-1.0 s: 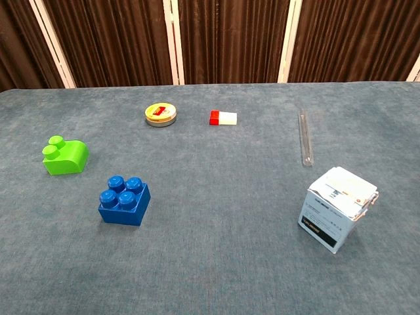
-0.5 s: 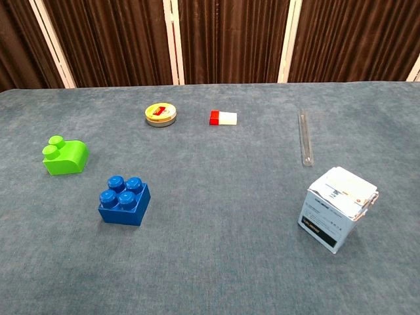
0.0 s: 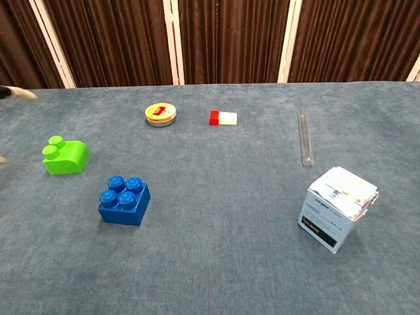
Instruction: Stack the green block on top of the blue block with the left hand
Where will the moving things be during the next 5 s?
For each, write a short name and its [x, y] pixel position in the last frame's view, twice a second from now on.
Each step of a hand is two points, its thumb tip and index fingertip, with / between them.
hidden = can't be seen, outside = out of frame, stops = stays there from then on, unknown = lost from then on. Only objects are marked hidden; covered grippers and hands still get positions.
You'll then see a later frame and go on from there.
green block: [66, 156] [66, 156] [68, 155] [77, 148] [98, 145] [113, 172] [120, 185] [120, 185] [121, 183] [119, 187] [119, 187]
left robot hand: [5, 160]/[36, 98] [45, 167]/[71, 121] [56, 170]/[77, 134] [70, 162]/[85, 130] [85, 163]/[110, 125] [99, 189]/[126, 153] [105, 202]/[133, 166] [105, 201]/[137, 159] [88, 183]/[135, 115] [29, 151]/[67, 72] outside

